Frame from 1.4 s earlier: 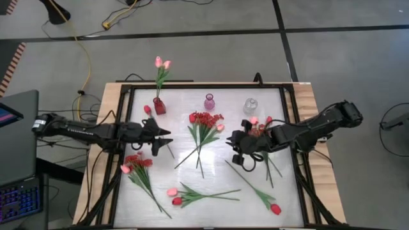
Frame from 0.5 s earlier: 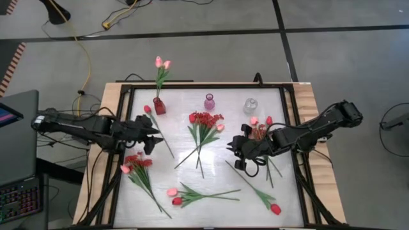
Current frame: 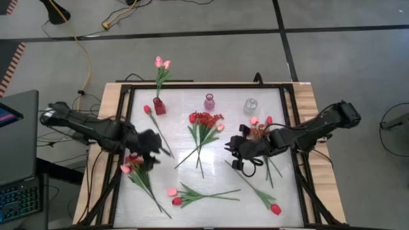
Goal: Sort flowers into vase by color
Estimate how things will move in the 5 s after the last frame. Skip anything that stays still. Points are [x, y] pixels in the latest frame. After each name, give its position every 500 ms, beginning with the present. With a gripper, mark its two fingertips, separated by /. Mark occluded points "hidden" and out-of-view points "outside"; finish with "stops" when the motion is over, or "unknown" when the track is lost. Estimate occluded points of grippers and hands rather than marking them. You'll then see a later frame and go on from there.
pink tulip: [144, 188] [144, 188] [144, 188] [144, 188] [144, 188] [144, 188] [144, 188] [147, 188] [157, 174] [164, 158] [166, 149]
robot's left gripper: [160, 155]/[160, 163] [154, 183]/[151, 193] [146, 192]/[143, 202] [145, 192]/[141, 201] [146, 189]/[143, 199] [146, 187]/[142, 196] [146, 188]/[144, 193] [145, 191]/[145, 192] [156, 179]/[156, 179] [166, 155]/[166, 155] [166, 147]/[166, 147]

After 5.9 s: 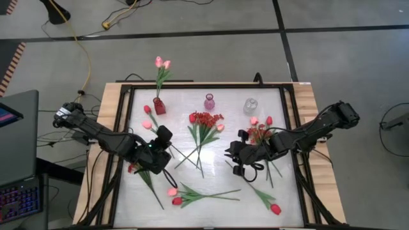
pink tulip: [169, 144] [164, 149] [159, 153] [160, 156] [161, 157] stops
robot's left gripper: [171, 143]/[171, 143] [163, 149]/[163, 149] [160, 154]/[160, 154] [163, 150]/[161, 154] [169, 159]/[174, 159] [163, 161]/[169, 159] [156, 139]/[160, 144] [159, 146]/[165, 150] [162, 155]/[168, 152] [160, 162]/[165, 159] [161, 157]/[166, 154]
robot's right gripper: [225, 154]/[225, 151] [225, 155]/[225, 151] [225, 156]/[225, 152] [225, 157]/[226, 153] [226, 156]/[227, 153] [231, 155]/[231, 152] [233, 154]/[233, 151] [233, 147]/[233, 143] [234, 139]/[234, 136] [235, 140]/[235, 136] [236, 143]/[235, 139]

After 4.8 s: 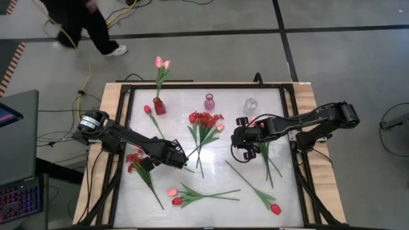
pink tulip: [162, 158] [162, 158] [162, 158] [162, 156] [163, 146] [163, 128] [157, 103] [150, 90] [150, 87] [155, 84] [159, 81]
robot's left gripper: [161, 156]/[167, 153] [160, 157]/[165, 153] [161, 158]/[167, 155] [163, 157]/[167, 155] [164, 153]/[164, 153] [166, 135]/[166, 135] [160, 107]/[160, 107] [148, 93]/[148, 93] [168, 96]/[168, 96] [172, 85]/[172, 85] [162, 81]/[162, 81]
robot's right gripper: [236, 142]/[235, 139] [235, 143]/[234, 139] [235, 143]/[234, 139] [235, 143]/[234, 139] [239, 144]/[238, 141] [237, 144]/[236, 141] [230, 140]/[230, 137] [228, 130]/[229, 127] [229, 124]/[230, 121] [229, 121]/[230, 118] [226, 120]/[227, 117]

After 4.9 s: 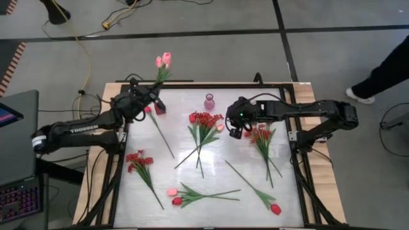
robot's left gripper: [162, 82]/[162, 82] [161, 78]/[161, 78] [164, 79]/[164, 79] [163, 79]/[163, 79] [156, 85]/[156, 85] [155, 86]/[155, 86] [153, 86]/[153, 86] [149, 85]/[155, 88] [155, 87]/[161, 91] [154, 91]/[160, 96] [166, 112]/[169, 117]

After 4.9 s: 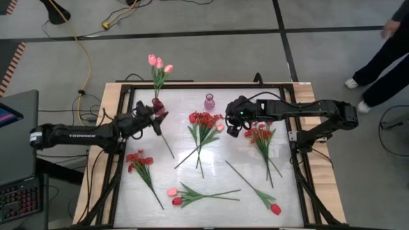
pink tulip: [201, 144] [201, 144] [201, 144] [201, 144] [202, 143] [203, 139] [205, 136] [198, 128] [199, 136] [207, 145] [210, 145]
robot's left gripper: [164, 107]/[168, 112] [173, 137]/[176, 144] [191, 154]/[193, 161] [197, 149]/[200, 156] [194, 147]/[197, 154] [193, 149]/[194, 152] [194, 147]/[194, 147] [191, 136]/[191, 136] [191, 146]/[191, 146] [206, 152]/[206, 152] [207, 152]/[207, 152]
robot's right gripper: [225, 119]/[226, 116] [224, 126]/[225, 123] [229, 144]/[229, 140] [233, 155]/[233, 151] [232, 153]/[233, 149] [231, 148]/[231, 145] [230, 148]/[230, 144] [220, 154]/[221, 150] [205, 142]/[205, 138] [207, 151]/[206, 147] [206, 151]/[205, 143]

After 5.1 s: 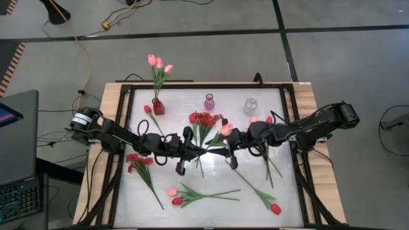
pink tulip: [210, 144] [210, 144] [209, 143] [208, 140] [201, 132] [195, 124] [179, 109] [160, 92] [142, 75] [144, 74] [141, 77]
robot's left gripper: [207, 151]/[207, 151] [207, 150]/[207, 150] [208, 146]/[208, 151] [209, 143]/[209, 147] [209, 143]/[209, 143] [198, 130]/[198, 130] [168, 104]/[168, 104] [151, 90]/[151, 90] [148, 84]/[148, 84] [150, 84]/[150, 84] [148, 88]/[148, 88]
robot's right gripper: [206, 150]/[205, 143] [206, 147]/[206, 147] [206, 145]/[206, 145] [207, 146]/[207, 145] [206, 145]/[206, 141] [208, 142]/[208, 135] [209, 143]/[209, 137] stops

